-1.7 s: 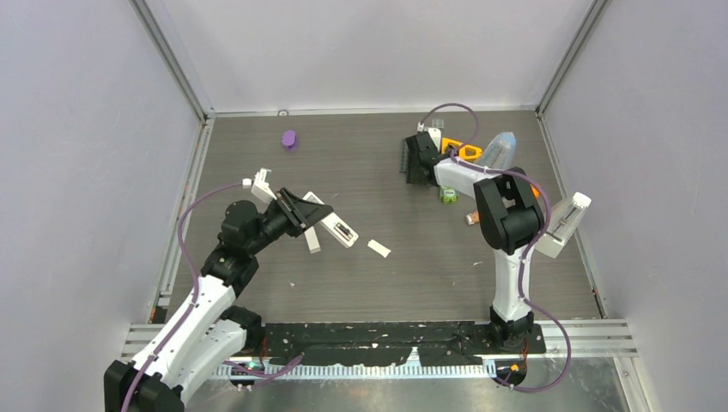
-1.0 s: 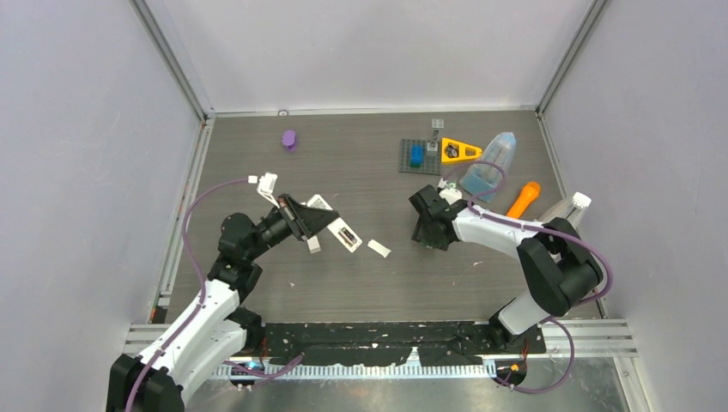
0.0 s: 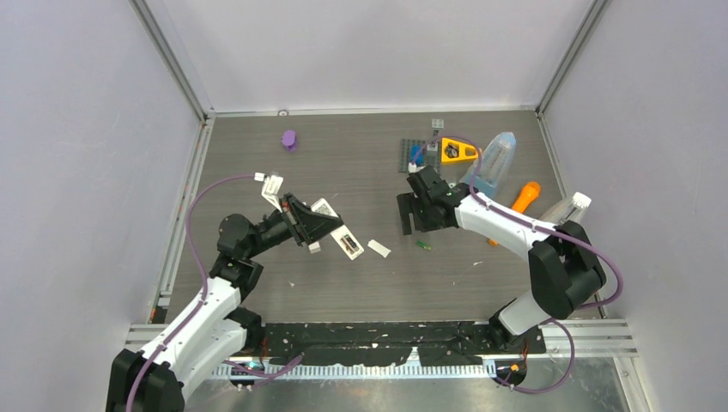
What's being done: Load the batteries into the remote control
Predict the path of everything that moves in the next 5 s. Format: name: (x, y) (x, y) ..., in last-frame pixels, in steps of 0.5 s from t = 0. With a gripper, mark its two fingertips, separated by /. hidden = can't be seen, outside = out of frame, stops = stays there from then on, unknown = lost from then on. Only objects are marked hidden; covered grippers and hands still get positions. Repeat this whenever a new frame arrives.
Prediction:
white remote control: (337, 229) (337, 229) (337, 229) (338, 228) (342, 222) (342, 215) (341, 213) stops
robot's left gripper: (340, 216)/(342, 219) (339, 217)/(341, 219) (339, 216)/(341, 218) (339, 216)/(341, 217) (344, 209)/(344, 208) (343, 203)/(343, 201) (342, 201)/(341, 199) (342, 200)/(342, 198) (341, 199)/(341, 197) stops
robot's right gripper: (407, 231)/(434, 226) (419, 248)/(435, 238) (420, 243)/(427, 239) (413, 237)/(416, 235) (368, 196)/(370, 194) (345, 216)/(347, 213) (350, 220)/(352, 218) (347, 222)/(350, 219) (343, 225)/(355, 212) (352, 202)/(381, 199) (338, 217)/(361, 228)

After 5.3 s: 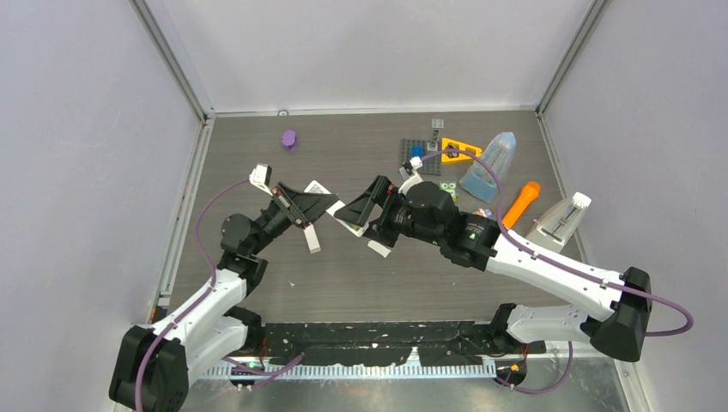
white remote control: (336, 208) (334, 207) (333, 205) (331, 203) (329, 201) (326, 199) (315, 206) (309, 213) stops
green battery: hidden hidden hidden (346, 212) (344, 211) (341, 209) (329, 215) (323, 222) stops
robot's left gripper: (336, 196)/(336, 195) (336, 194)/(335, 193) (333, 192)/(331, 190) (330, 190)/(329, 188) (331, 188)/(330, 186) (326, 187)/(326, 184) (310, 196)/(312, 193) (304, 203)/(307, 201) stops
robot's right gripper: (336, 214)/(357, 229) (337, 216)/(350, 227) (336, 215)/(346, 224) (345, 212)/(356, 224) (346, 211)/(352, 216) (346, 202)/(366, 214) (370, 219)/(396, 216) (384, 259)/(403, 242) (383, 260)/(396, 245) (383, 257)/(391, 248) (385, 255)/(390, 248)

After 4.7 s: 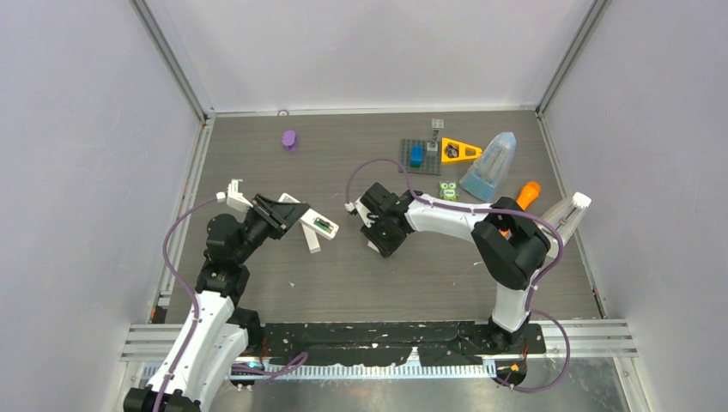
small white battery cover: (379, 248) (379, 248) hidden (378, 248) (365, 231) hidden hidden hidden hidden hidden hidden
robot's right gripper: (385, 255)/(390, 249) (384, 255)/(390, 248) (382, 260)/(391, 249) (384, 256)/(390, 250) (375, 239)/(381, 232) (351, 240)/(357, 231) (343, 246)/(349, 237) stops

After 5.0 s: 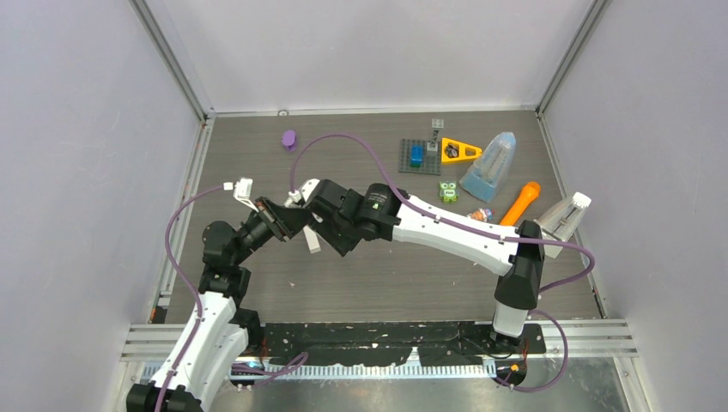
white remote control: (314, 221) (314, 221) (314, 221) (312, 224) (313, 230) (312, 233) (310, 235) (310, 237) (312, 235) (312, 227) (313, 222)
robot's left gripper: (313, 209)/(315, 209) (313, 210)/(315, 210) (312, 209)/(314, 209) (309, 214)/(311, 212) (309, 221)/(311, 219) (309, 224)/(312, 222) (305, 225)/(308, 223) (307, 228)/(309, 226) (308, 227)/(311, 224) (308, 215)/(311, 212) (309, 213)/(312, 210)
robot's right gripper: (337, 245)/(344, 237) (336, 245)/(343, 236) (333, 247)/(348, 231) (346, 245)/(369, 228) (392, 313)/(408, 294) (390, 339)/(403, 317) (391, 334)/(402, 317) (392, 309)/(409, 294) (385, 334)/(393, 309) (393, 339)/(392, 315) (396, 338)/(393, 318)

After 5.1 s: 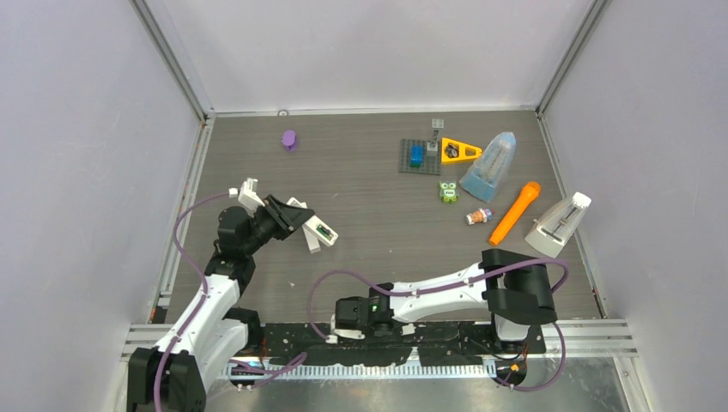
white remote control: (313, 222) (313, 222) (313, 222) (313, 222) (312, 222) (312, 222) (315, 223) (339, 232) (360, 240) (358, 239) (354, 241)
green battery: (323, 232) (323, 232) (323, 231) (323, 231) (323, 232) (323, 232) (327, 233) (351, 242) (372, 249) (370, 244) (366, 245)
small white battery cover: (403, 329) (404, 326) (403, 324) (403, 324) (403, 325) (403, 323) (402, 308) (405, 278) (407, 252) (407, 250) (404, 245)
robot's left gripper: (309, 213)/(312, 210) (309, 212)/(312, 210) (309, 213)/(312, 210) (309, 213)/(312, 211) (308, 213)/(311, 211) (308, 213)/(311, 211) (308, 213)/(311, 211) (329, 222)/(331, 219) (357, 230)/(360, 226) (349, 235)/(356, 223) (331, 248)/(345, 230)
robot's right gripper: (395, 337)/(393, 322) (391, 323)/(390, 317) (383, 294)/(390, 277) (388, 320)/(398, 297) (391, 326)/(398, 309) (391, 324)/(395, 315) (388, 306)/(394, 297) (389, 260)/(397, 254) (398, 239)/(408, 235) (400, 236)/(410, 233) (396, 232)/(406, 229)

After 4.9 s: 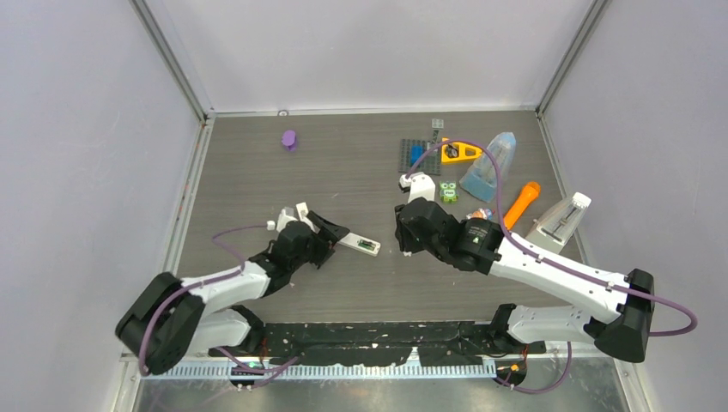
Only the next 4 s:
small white battery cover: (406, 247) (383, 219) (364, 192) (358, 190) (359, 187) (358, 182) (351, 168) (349, 159) (350, 160)
robot's left gripper: (334, 248)/(346, 229) (334, 222)/(349, 217) (334, 187)/(347, 212) (354, 184)/(363, 200) (365, 188)/(368, 193) (366, 188)/(366, 189) (348, 174)/(349, 176) (344, 155)/(345, 156) (349, 157)/(349, 158)
robot's right gripper: (398, 233)/(408, 230) (372, 212)/(380, 207) (365, 176)/(373, 172) (357, 176)/(366, 173) (355, 175)/(364, 172) (352, 175)/(370, 170) (361, 160)/(374, 166) (350, 162)/(358, 173) (352, 158)/(359, 169)

